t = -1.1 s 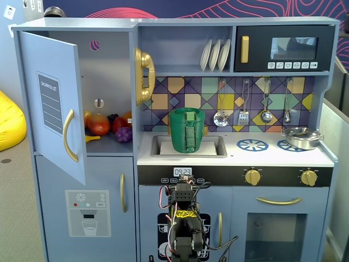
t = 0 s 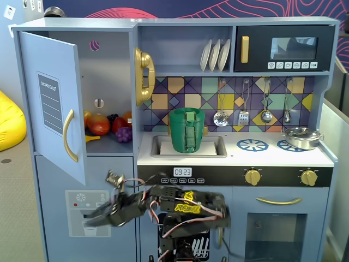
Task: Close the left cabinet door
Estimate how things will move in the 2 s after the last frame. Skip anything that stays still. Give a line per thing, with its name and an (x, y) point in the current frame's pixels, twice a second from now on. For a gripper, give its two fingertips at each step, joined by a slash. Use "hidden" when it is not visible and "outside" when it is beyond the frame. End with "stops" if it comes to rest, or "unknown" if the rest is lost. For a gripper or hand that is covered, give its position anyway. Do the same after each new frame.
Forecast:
blue cabinet door with gold handle: (53, 104) (54, 104) (60, 102) (76, 95) (79, 92)
black robot gripper: (87, 217)/(84, 223) (47, 205)/(45, 213) (47, 170)/(43, 178) (91, 152)/(85, 158) (125, 176)/(121, 180)

